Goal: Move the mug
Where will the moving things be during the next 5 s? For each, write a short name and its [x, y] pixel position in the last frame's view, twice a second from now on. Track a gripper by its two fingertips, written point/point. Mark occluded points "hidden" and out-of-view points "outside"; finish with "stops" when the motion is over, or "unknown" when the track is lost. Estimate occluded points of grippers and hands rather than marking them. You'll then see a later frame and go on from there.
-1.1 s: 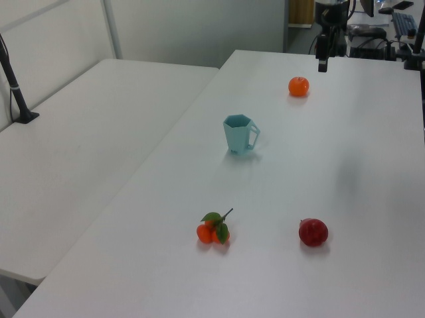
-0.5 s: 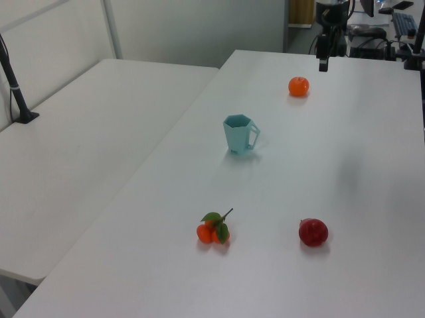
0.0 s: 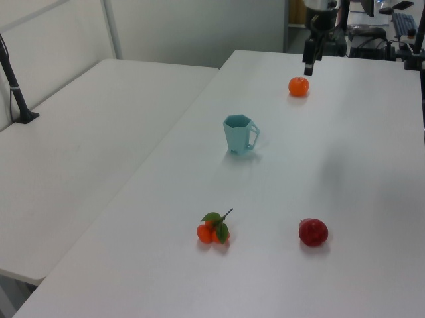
light blue mug: [240, 134] [240, 134] [240, 134] [240, 134] [239, 132] [237, 129] [257, 125] [286, 121] [310, 133] [318, 138] [323, 140]
gripper: [317, 61]/[308, 75] [295, 86]/[286, 100] [278, 116]/[270, 131] [266, 132]/[258, 144] [260, 133]/[256, 140] [258, 134]/[255, 138] [266, 117]/[263, 121] [303, 115]/[300, 119] [334, 132]/[332, 136] [340, 132]/[337, 141] [338, 108]/[331, 123]

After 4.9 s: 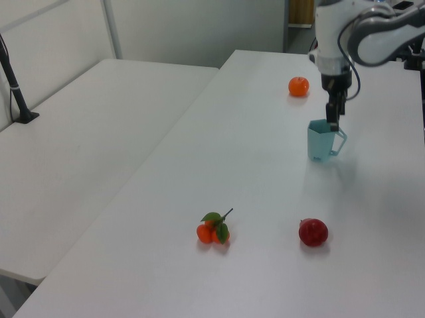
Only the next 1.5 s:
gripper: [341, 116]/[335, 131] [316, 72]/[307, 88] [320, 56]/[310, 69] [333, 44]/[324, 57]

